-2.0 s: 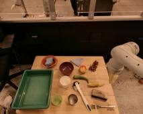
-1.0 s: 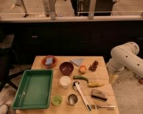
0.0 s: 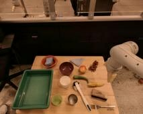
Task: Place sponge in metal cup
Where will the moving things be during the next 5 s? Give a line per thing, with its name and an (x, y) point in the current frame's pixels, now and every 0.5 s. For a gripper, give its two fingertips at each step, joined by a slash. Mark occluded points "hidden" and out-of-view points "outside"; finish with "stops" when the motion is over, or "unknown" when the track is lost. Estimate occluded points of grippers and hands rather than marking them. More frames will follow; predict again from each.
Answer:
robot's right gripper: (109, 82)/(104, 66) (104, 79)/(94, 64) (104, 78)/(90, 65) (102, 76)/(89, 65) (92, 72)/(78, 62) (88, 69)/(74, 61) (84, 67)/(70, 60) (78, 62)/(64, 55) (72, 60)/(58, 54) (71, 61)/(57, 55) (70, 60)/(56, 54)

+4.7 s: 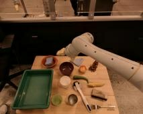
robot's right gripper: (71, 61)/(56, 55) (68, 57)/(54, 52) (65, 56)/(52, 50) (60, 56)/(47, 51) (57, 56)/(43, 51) (54, 56)/(41, 52) (53, 58)/(40, 54) (53, 59)/(40, 55) (52, 59)/(40, 56) stops

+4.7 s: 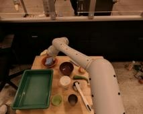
blue sponge: (49, 61) (49, 61) (49, 61) (49, 61) (49, 61) (49, 61) (46, 62) (45, 61) (45, 58) (45, 56) (46, 57)
robot's right gripper: (52, 60)/(40, 56) (53, 61)/(41, 57) (53, 62)/(40, 58) (52, 63)/(39, 59) (51, 63)/(39, 60) (50, 64)/(40, 61) (48, 63)/(45, 62) (47, 62)/(46, 62) (47, 59)/(47, 59) (47, 57)/(46, 57) (48, 59)/(47, 59)

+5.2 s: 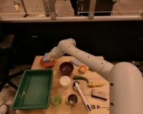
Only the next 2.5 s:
blue sponge: (46, 58) (49, 60) (52, 62) (53, 64) (54, 66) (54, 67)
robot's right gripper: (49, 60)/(48, 59) (51, 61)/(50, 61) (54, 66)/(54, 66) (54, 66)/(53, 66) (55, 67)/(54, 66) (58, 70)/(57, 70)

